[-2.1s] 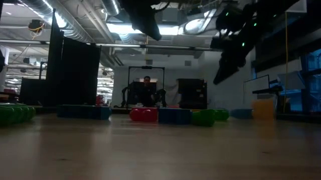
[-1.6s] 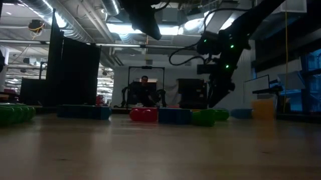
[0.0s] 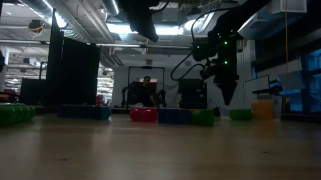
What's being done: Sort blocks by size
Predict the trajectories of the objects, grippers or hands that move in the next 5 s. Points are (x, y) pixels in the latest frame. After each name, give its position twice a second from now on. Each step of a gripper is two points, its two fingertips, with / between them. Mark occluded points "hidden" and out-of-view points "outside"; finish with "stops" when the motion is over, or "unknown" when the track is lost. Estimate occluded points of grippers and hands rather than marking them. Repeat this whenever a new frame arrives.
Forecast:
small green block: (241, 114) (241, 114) (241, 114) (239, 114) (239, 114) (218, 89) hidden hidden hidden hidden hidden
robot's left gripper: (155, 40)/(156, 39) (154, 41)/(155, 40) (154, 41)/(155, 40) (154, 41)/(155, 40) (137, 18)/(137, 16) (108, 7)/(108, 4) (111, 12)/(111, 9) (122, 32)/(122, 31) (123, 37)/(123, 36) (104, 43)/(104, 41) (107, 60)/(103, 59)
robot's right gripper: (228, 104)/(229, 103) (237, 110)/(240, 105) (239, 117)/(242, 112) (238, 118)/(241, 116) (239, 112)/(240, 111) (224, 85)/(224, 85) (262, 57)/(262, 57) outside outside stops

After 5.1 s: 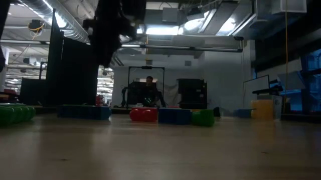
long blue block: (84, 112) (84, 112) (84, 112) (83, 112) (84, 112) (85, 112) (86, 112) (86, 110) (88, 79) (90, 42) hidden
robot's left gripper: (106, 67)/(101, 65) (99, 88)/(92, 87) (98, 91)/(91, 90) (88, 104)/(79, 106) (89, 104)/(81, 107) (89, 103)/(83, 107) (98, 102)/(93, 108) (97, 107)/(93, 112) (103, 99)/(102, 100) (99, 46)/(99, 46) outside

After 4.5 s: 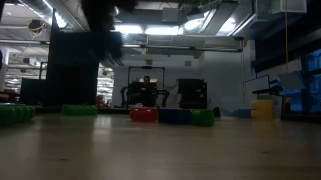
robot's left gripper: (99, 46)/(99, 46) outside outside outside (20, 41)/(0, 37) (29, 72)/(3, 69) (34, 95)/(11, 92) (31, 100)/(7, 96) (23, 105)/outside (26, 110)/(1, 107) (18, 109)/(11, 108)

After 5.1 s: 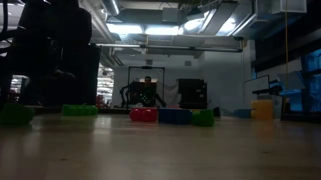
long green block: (15, 114) (32, 110) (41, 87) (45, 98) (45, 118) (46, 118) (46, 118) (48, 118) (54, 118) (61, 118) (66, 118)
robot's left gripper: (18, 109)/(11, 108) (30, 103)/(24, 102) (39, 88)/(33, 87) (31, 52)/(29, 52) (48, 55)/(43, 53) (80, 54)/(71, 44) (74, 94)/(62, 93) (75, 115)/(65, 118) (78, 115)/(72, 117) (86, 115)/(77, 116) (89, 124)/(82, 126)
robot's right gripper: outside outside outside outside outside outside outside outside (221, 4)/(219, 7) (224, 15)/(221, 18) (225, 23)/(222, 25)

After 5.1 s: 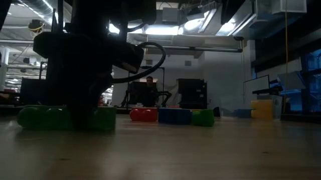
long green block: (67, 118) (51, 57) (39, 8) hidden hidden hidden hidden hidden hidden hidden hidden
small green block: (203, 118) (203, 118) (203, 118) (203, 118) (203, 118) (203, 118) (203, 118) (213, 116) (224, 110) (223, 115) (222, 121)
robot's left gripper: (90, 123)/(83, 125) (118, 74)/(113, 69) (27, 11)/outside outside outside outside outside outside (34, 42)/(34, 42) (76, 50)/(77, 53) (98, 55)/(98, 57)
robot's right gripper: (226, 22)/(223, 24) (240, 22)/(238, 24) (234, 59)/(230, 61) (213, 72)/(208, 74) (209, 85)/(204, 86) (215, 90)/(201, 88) (210, 114)/(195, 107) (224, 125)/(208, 121) (219, 111)/(213, 112) (222, 77)/(221, 77) (213, 73)/(206, 78)

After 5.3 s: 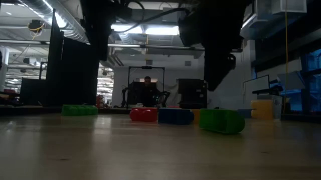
small green block: (222, 121) (222, 121) (229, 122) (244, 121) (262, 122) (305, 127) (303, 127) (303, 127) (303, 127) stops
robot's left gripper: (104, 58)/(106, 60) (118, 64)/(120, 67) (120, 65)/(121, 67) (120, 65)/(122, 67) (120, 65)/(122, 67) (122, 65)/(124, 67) (116, 64)/(116, 65) (88, 66)/(91, 65) (88, 66)/(90, 63) stops
robot's right gripper: (211, 82)/(214, 91) (202, 106)/(210, 109) (211, 122)/(218, 122) (220, 129)/(222, 128) (239, 128)/(240, 129) (249, 85)/(249, 85) (294, 71)/(288, 77) (292, 51)/(285, 57) (298, 81)/(295, 88) outside/(316, 125) (309, 125)/(306, 125)

